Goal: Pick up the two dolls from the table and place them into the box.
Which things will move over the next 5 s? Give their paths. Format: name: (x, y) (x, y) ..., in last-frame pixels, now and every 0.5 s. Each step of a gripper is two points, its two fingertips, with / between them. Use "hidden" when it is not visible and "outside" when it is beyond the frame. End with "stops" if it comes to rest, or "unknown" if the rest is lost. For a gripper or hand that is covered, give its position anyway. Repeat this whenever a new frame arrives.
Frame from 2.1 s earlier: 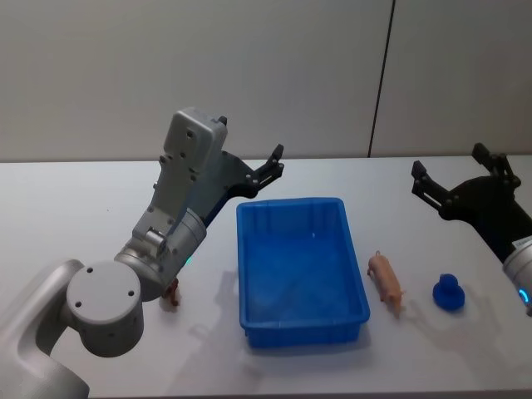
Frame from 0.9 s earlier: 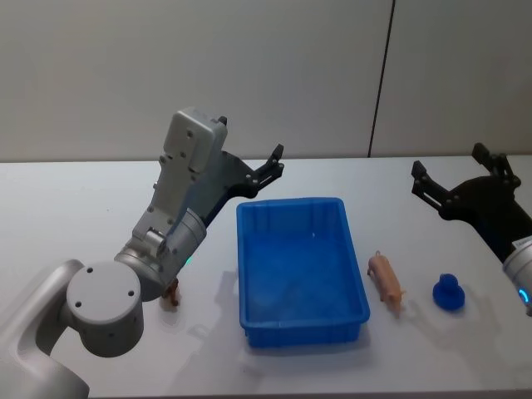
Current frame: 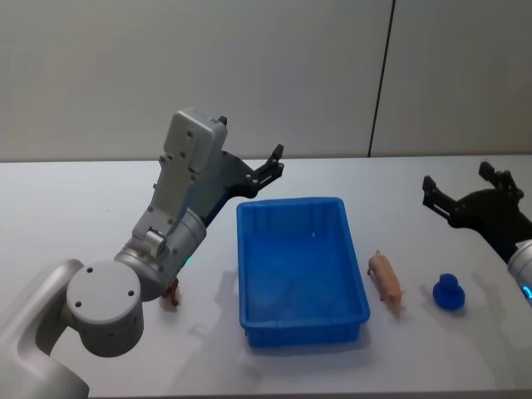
blue rubber duck: (449, 293) (449, 293) (449, 293) (449, 293) (449, 291) (448, 290) (427, 258) (402, 219) (341, 223) (264, 264) (266, 261)
robot's right gripper: (430, 184)/(482, 170) (433, 219)/(483, 206) (437, 249)/(486, 238) (437, 271)/(484, 260) (433, 280)/(471, 271) (436, 281)/(454, 276) (431, 254)/(441, 251) (401, 213)/(408, 209) (337, 195)/(344, 191) (274, 207)/(294, 191) (283, 216)/(321, 191)

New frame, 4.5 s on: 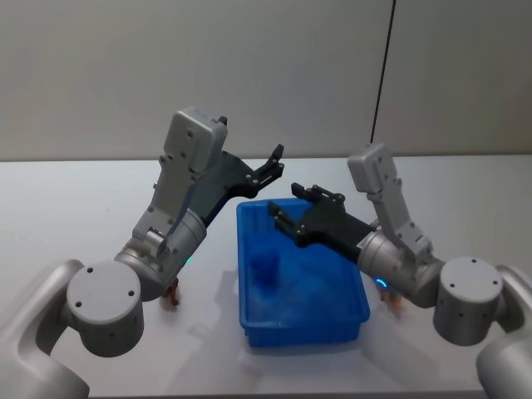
blue rubber duck: (264, 264) (266, 261) (268, 258) (269, 255) stops
pink toy pig: (386, 282) (386, 282) (386, 282) (386, 282) (386, 282) (386, 282) (386, 282) (382, 262) (357, 224) (292, 264) (288, 283)
robot's right gripper: (274, 207)/(294, 191) (283, 216)/(321, 191) (331, 224)/(375, 203) (375, 254)/(420, 239) (373, 276)/(417, 261) (366, 287)/(406, 272) (373, 288)/(395, 280) (374, 267)/(389, 260) (348, 231)/(364, 223) (293, 216)/(318, 199) (283, 221)/(324, 196)

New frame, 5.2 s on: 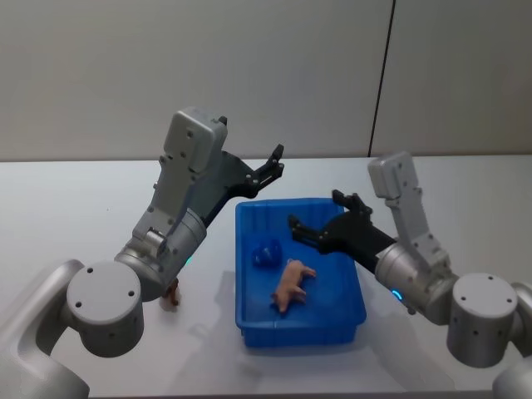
brown toy lion: (169, 281) (169, 281) (169, 281) (169, 281) (169, 281) (169, 281) (169, 281) (169, 281) (171, 279) (178, 265) (209, 225)
robot's left gripper: (222, 121)/(275, 148) (222, 121)/(275, 148) (213, 130)/(267, 154) (185, 172)/(239, 187) (160, 224)/(213, 235) (143, 258)/(194, 267) (140, 265)/(189, 273) (143, 267)/(188, 272) (159, 276)/(183, 277) (166, 262)/(186, 264) (184, 213)/(205, 218)
robot's right gripper: (294, 220)/(335, 196) (338, 216)/(384, 199) (390, 216)/(440, 204) (415, 217)/(467, 208) (423, 218)/(475, 209) stops

